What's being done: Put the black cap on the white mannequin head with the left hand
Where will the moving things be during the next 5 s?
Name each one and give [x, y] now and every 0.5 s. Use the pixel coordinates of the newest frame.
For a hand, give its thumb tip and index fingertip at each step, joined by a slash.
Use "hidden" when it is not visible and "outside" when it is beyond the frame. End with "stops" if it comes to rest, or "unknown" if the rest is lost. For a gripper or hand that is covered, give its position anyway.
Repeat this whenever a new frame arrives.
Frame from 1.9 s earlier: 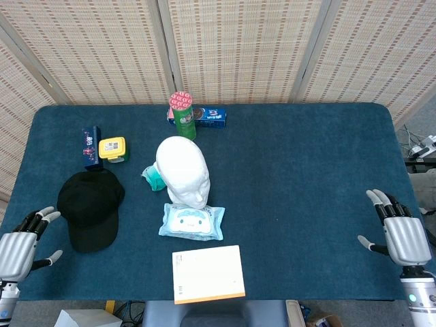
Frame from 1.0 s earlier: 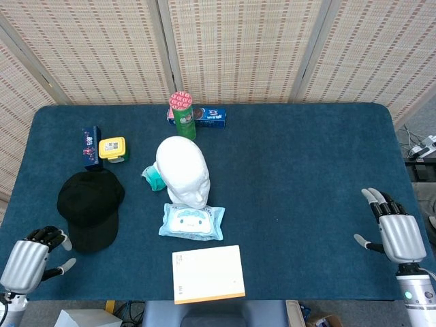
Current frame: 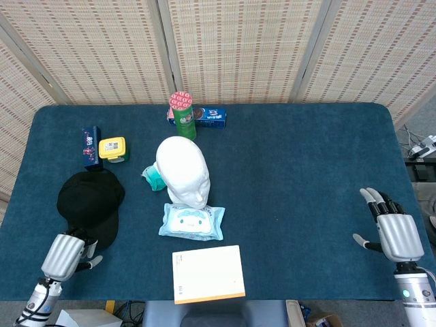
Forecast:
black cap: [91, 209] [91, 209] [91, 209] [91, 209] [91, 209] [91, 205] [91, 199] [92, 196] [93, 194] [92, 193] [84, 192]
left robot hand: [102, 257]/[89, 257] [102, 255]/[91, 254] [100, 254]/[90, 253] [97, 253]/[88, 251] [95, 252]/[86, 249] [93, 247]/[84, 243] [92, 239]/[87, 225] [94, 233]/[92, 216] [94, 229]/[94, 215] [93, 228]/[92, 217] [92, 227]/[89, 222]

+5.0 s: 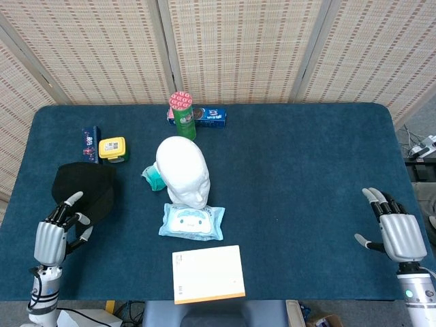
black cap: [84, 192] [84, 193] [83, 191] [79, 181] [81, 164] [97, 142] [137, 137] [172, 149] [183, 159] [186, 166] [184, 171]
left robot hand: [92, 227]/[89, 222] [91, 225]/[89, 222] [85, 221]/[81, 218] [81, 215]/[77, 213] [84, 201]/[80, 198] [100, 181]/[96, 177] [141, 179]/[139, 172] [178, 191]/[179, 185] [193, 201]/[195, 196] [197, 211]/[200, 206] [195, 219]/[206, 205]
right robot hand: [355, 234]/[363, 189] [356, 235]/[364, 189] [357, 236]/[366, 190] [358, 236]/[367, 189] [359, 236]/[367, 189] [360, 236]/[368, 189] [361, 236]/[371, 189] [364, 236]/[375, 189] stops

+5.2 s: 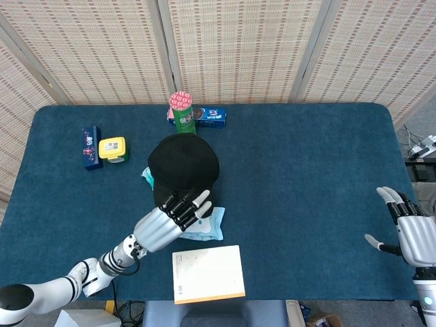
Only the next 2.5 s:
left robot hand: [194, 221]/[211, 203] [182, 222]/[198, 199] [155, 215]/[169, 190] [117, 210]/[122, 188] [86, 213]/[80, 205] [74, 226]/[66, 223]

